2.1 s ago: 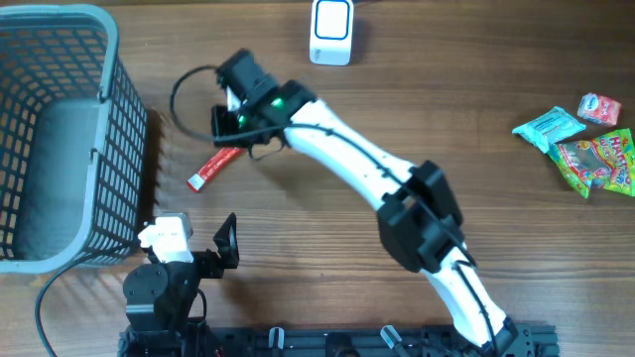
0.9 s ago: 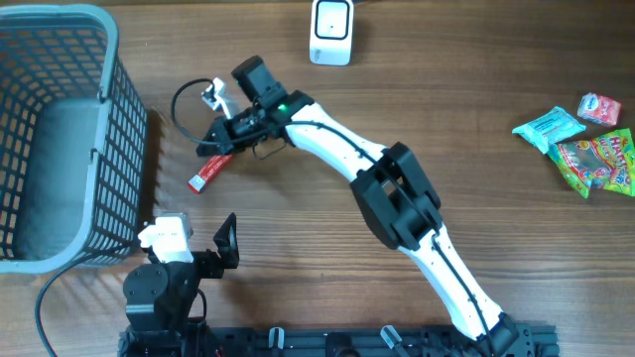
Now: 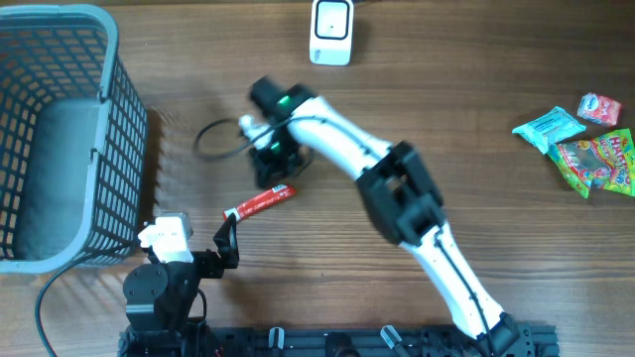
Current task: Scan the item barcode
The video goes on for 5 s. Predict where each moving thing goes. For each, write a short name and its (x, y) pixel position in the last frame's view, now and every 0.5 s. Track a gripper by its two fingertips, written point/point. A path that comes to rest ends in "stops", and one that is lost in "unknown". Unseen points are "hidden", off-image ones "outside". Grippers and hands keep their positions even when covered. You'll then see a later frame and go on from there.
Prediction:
red stick packet: (259, 202) (259, 202) (259, 202) (259, 202) (259, 202) (273, 204) (281, 207) (283, 207) (295, 201) (310, 195) (324, 191)
robot's right gripper: (265, 184)/(265, 184) (299, 167)/(324, 149) (274, 188)/(299, 164) (268, 182)/(277, 185) (219, 213)/(219, 213) (230, 225)/(230, 225) (281, 149)/(301, 150) (245, 211)/(287, 196) (284, 206)/(285, 206) (323, 207)/(324, 207) (303, 168)/(327, 202)

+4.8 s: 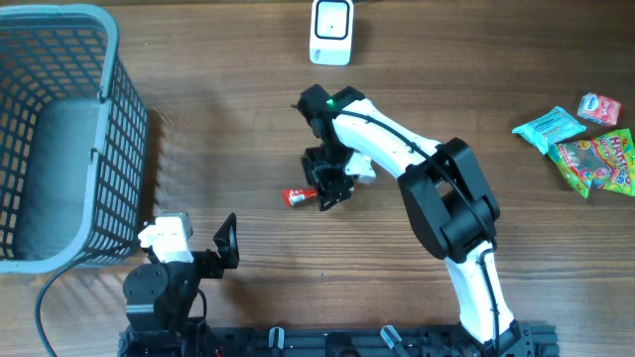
red stick packet: (320, 191) (330, 190) (339, 188) hidden hidden hidden hidden (387, 2) (574, 96) (569, 99) (569, 99)
robot's right gripper: (309, 180)/(323, 209) (319, 176)/(331, 194) (344, 192)/(344, 192) (342, 168)/(342, 169) (360, 11)/(360, 12) outside (334, 11)/(335, 11) outside (578, 76)/(584, 82) outside (611, 68)/outside

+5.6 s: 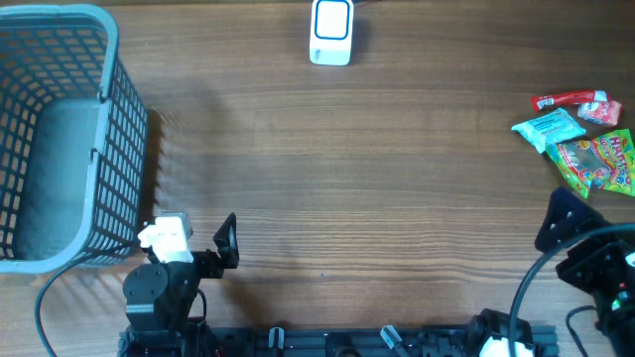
robot's left gripper: (182, 217)/(231, 217) (182, 216)/(231, 216) (182, 217)/(231, 217) (182, 217)/(231, 217) (182, 188)/(234, 194) (174, 187)/(228, 191) stops
robot's right gripper: (560, 187)/(621, 220) (514, 184)/(582, 173) (469, 175)/(520, 179) (468, 178)/(517, 182) (468, 178)/(517, 182) (468, 178)/(517, 182) (468, 178)/(517, 182) (461, 183)/(517, 182) (466, 180)/(524, 180) stops

